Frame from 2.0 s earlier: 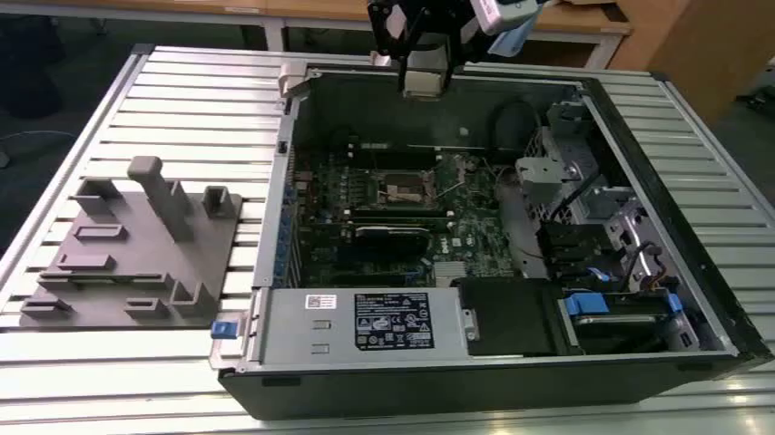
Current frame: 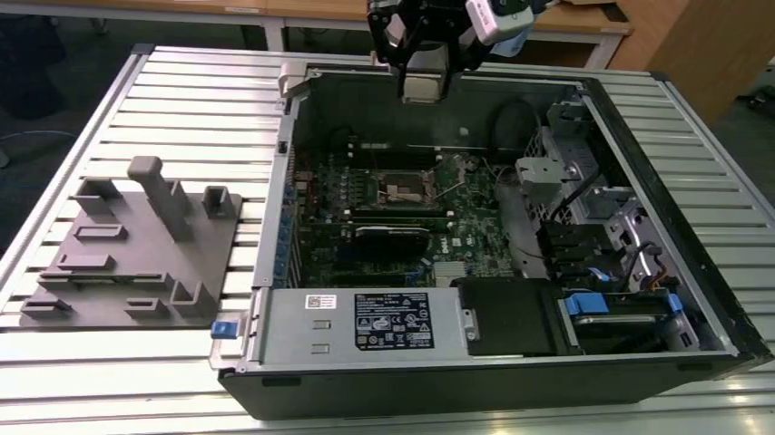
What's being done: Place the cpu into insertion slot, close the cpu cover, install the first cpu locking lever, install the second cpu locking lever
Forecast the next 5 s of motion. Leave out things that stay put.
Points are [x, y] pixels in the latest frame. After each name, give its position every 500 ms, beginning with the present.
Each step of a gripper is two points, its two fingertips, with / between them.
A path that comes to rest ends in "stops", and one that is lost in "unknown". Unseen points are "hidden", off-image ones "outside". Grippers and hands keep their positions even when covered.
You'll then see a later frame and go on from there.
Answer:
silver square CPU: [421, 88] [420, 91] [420, 96] [420, 99] [419, 101] stops
gripper: [436, 106]/[400, 104] [435, 108]/[400, 107] [435, 111]/[400, 110] [434, 114]/[400, 112] [434, 116]/[400, 115] stops

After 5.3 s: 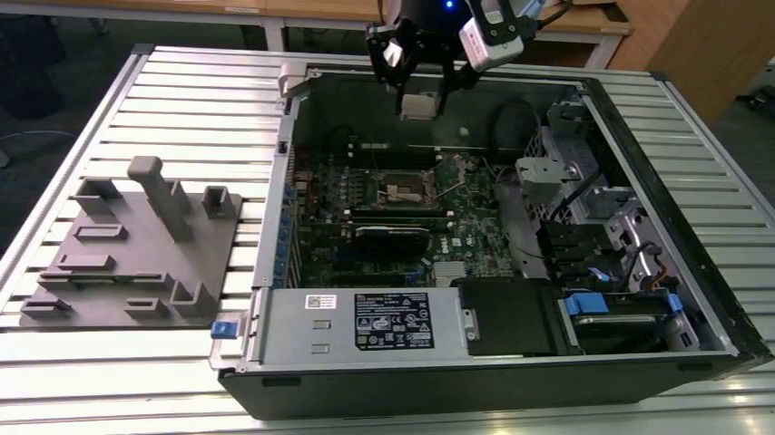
silver square CPU: [419, 106] [419, 108] [418, 109] [418, 109] [418, 110] [418, 110] [418, 111] [417, 113] [417, 116] [417, 119] [416, 123]
gripper: [433, 122]/[399, 120] [433, 122]/[399, 120] [433, 123]/[399, 121] [433, 123]/[399, 122] [432, 124]/[399, 123] [432, 125]/[399, 123] [432, 125]/[399, 124] [432, 128]/[398, 126] [431, 131]/[398, 130] stops

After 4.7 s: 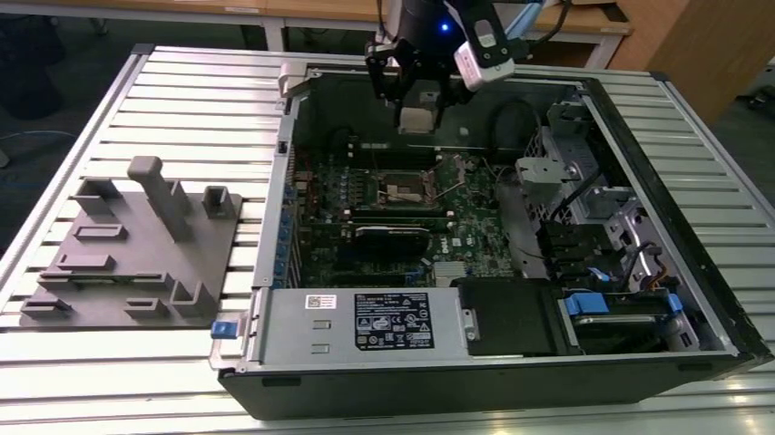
silver square CPU: [417, 120] [416, 125] [415, 128] [414, 129] [414, 131] [414, 133] [413, 136] [413, 138] stops
gripper: [431, 134]/[397, 133] [430, 139]/[397, 138] [429, 141]/[397, 140] [429, 143]/[396, 141] [429, 143]/[396, 142] [428, 145]/[396, 144] [428, 149]/[396, 147] stops

